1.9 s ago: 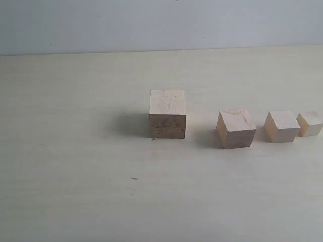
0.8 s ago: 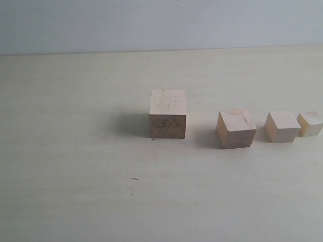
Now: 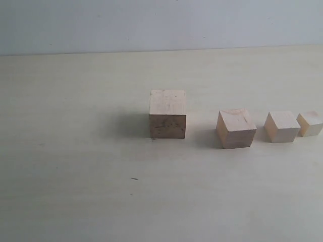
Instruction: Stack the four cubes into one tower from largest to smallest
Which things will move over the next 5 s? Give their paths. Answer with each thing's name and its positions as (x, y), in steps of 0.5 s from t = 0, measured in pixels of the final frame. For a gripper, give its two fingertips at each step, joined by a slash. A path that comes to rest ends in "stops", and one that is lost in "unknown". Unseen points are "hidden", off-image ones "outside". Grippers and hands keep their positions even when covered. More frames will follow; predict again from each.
robot's right gripper: outside (235, 94)/(236, 94) (214, 81)/(236, 82) (238, 35)/(265, 35) (274, 43)/(306, 33) (245, 56)/(272, 48) (225, 95)/(256, 90) (217, 128)/(251, 119) (208, 127)/(239, 117) (217, 123)/(249, 114) (218, 121)/(250, 112)

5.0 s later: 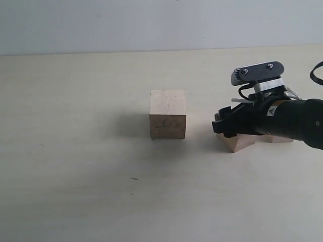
second-largest wooden cube: (239, 131) (239, 131) (239, 131) (239, 131) (239, 131) (234, 124) (209, 92) (179, 77) (164, 75) (168, 84) (168, 89)
robot's right gripper: (218, 121)/(250, 112) (224, 102)/(256, 94) (220, 124)/(251, 117) (223, 120)/(254, 112) (220, 124)/(259, 114) (220, 138)/(247, 133) (185, 76)/(213, 80) (154, 66)/(169, 51) (167, 91)/(170, 70) (167, 94)/(176, 76) (148, 91)/(176, 91)

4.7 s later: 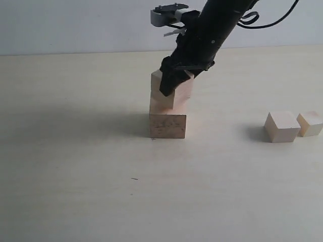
second-largest wooden cube: (172, 88) (165, 89) (163, 89) (167, 89) (168, 88) (167, 90) stops
robot's right gripper: (164, 92)/(183, 82) (143, 87)/(173, 89) (144, 87)/(175, 87) (153, 85)/(185, 88) (151, 86)/(182, 89) (151, 87)/(182, 90) (151, 92)/(182, 94) (151, 92)/(183, 94) (149, 79)/(182, 82) (204, 15)/(241, 10) (259, 89)/(291, 87)

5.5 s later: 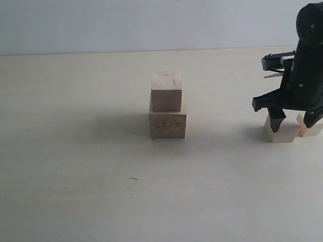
second-smallest wooden cube: (282, 127) (282, 127) (282, 127) (281, 123) (280, 113) (251, 76) (179, 0) (143, 10) (161, 32) (155, 45) (169, 55)
robot's right gripper: (274, 129)/(307, 125) (265, 119)/(296, 117) (266, 119)/(298, 117) (265, 126)/(295, 125) (263, 124)/(288, 123) (254, 77)/(282, 79) outside outside/(164, 2) (147, 31)/(176, 30) (140, 37)/(170, 37) (154, 55)/(183, 54)

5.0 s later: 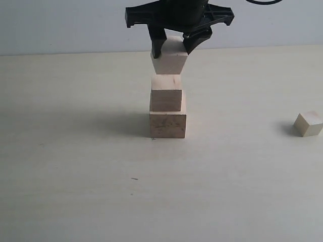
second-smallest wooden cube: (169, 55) (171, 56) (172, 60) (169, 68) (168, 69) (167, 69) (163, 71) stops
robot's right gripper: (154, 55)/(183, 54) (148, 70)/(176, 70) (155, 60)/(184, 61) (154, 65)/(183, 67) (152, 66)/(180, 68) (152, 67)/(181, 69) (144, 65)/(178, 69) (147, 55)/(182, 58) (166, 32)/(195, 32) (221, 18)/(221, 18) (262, 41)/(262, 41)

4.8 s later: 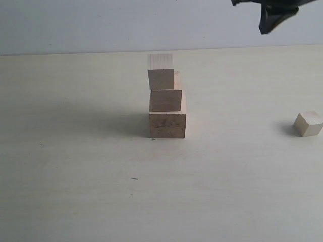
robot's left gripper: outside outside outside (133, 47)/(133, 47) (160, 61)/(160, 61) (174, 57)/(174, 57) (157, 42)/(157, 41) (164, 66)/(164, 66) (166, 67)/(167, 67) (164, 59)/(164, 59) (151, 53)/(151, 53)
robot's right gripper: (263, 34)/(263, 34) (269, 40)/(269, 40) (265, 90)/(265, 90) (270, 158)/(270, 158) (248, 125)/(249, 125) (248, 124)/(249, 124) (219, 74)/(219, 74) (195, 59)/(195, 59) (194, 59)/(194, 59) (184, 69)/(184, 69) (146, 90)/(146, 90)

